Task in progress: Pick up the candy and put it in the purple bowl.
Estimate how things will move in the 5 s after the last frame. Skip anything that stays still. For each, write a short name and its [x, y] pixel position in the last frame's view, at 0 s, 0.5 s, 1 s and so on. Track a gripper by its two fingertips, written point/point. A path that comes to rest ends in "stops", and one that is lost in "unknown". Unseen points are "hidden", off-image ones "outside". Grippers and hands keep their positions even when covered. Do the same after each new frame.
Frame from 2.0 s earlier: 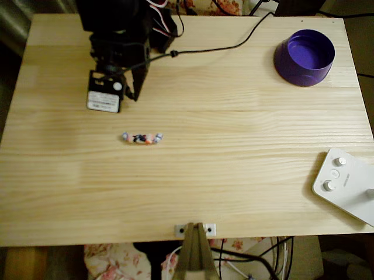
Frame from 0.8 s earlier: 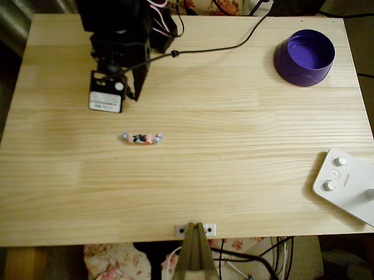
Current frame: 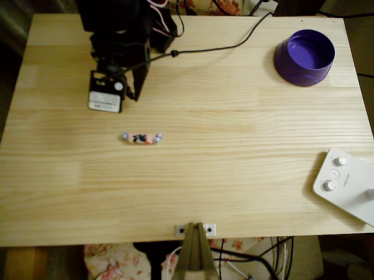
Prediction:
black robot gripper: [137, 100]/[132, 97] [137, 100]/[132, 97] [134, 101]/[129, 97] [125, 106]/[120, 103] [120, 116]/[114, 116] [125, 121]/[119, 125] [129, 125]/[124, 133] [133, 127]/[128, 140] [136, 130]/[132, 146] [137, 132]/[133, 149] [138, 134]/[133, 151]

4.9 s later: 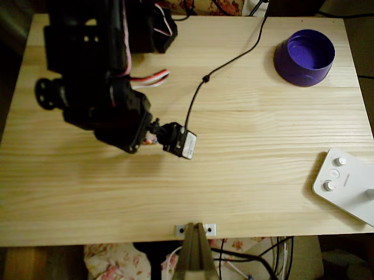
wrapped candy: [142, 139] [142, 139] [142, 139] [141, 136] [142, 126] [157, 100] [203, 58] [243, 16] hidden [301, 8] [313, 29]
black robot gripper: [138, 134]/[133, 152] [139, 134]/[134, 149] [140, 135]/[137, 145] [139, 132]/[137, 142] [140, 122]/[137, 131] [155, 97]/[153, 106] [203, 56]/[202, 66] [243, 14]/[241, 25] outside [304, 5]/[306, 13] [313, 23]/[316, 33]

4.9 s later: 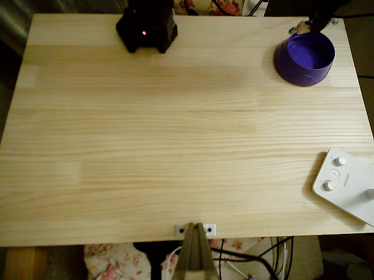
wrapped candy: [313, 26] [312, 42] [311, 57] [307, 59] stops
black robot gripper: [313, 23]/[316, 32] [315, 25]/[318, 37] [317, 28]/[321, 43] [314, 32]/[318, 48] [311, 39]/[313, 52] [282, 40]/[283, 47] [226, 58]/[224, 62] [173, 79]/[168, 80] [157, 88]/[152, 87] [141, 96]/[137, 94] [140, 100]/[135, 97]

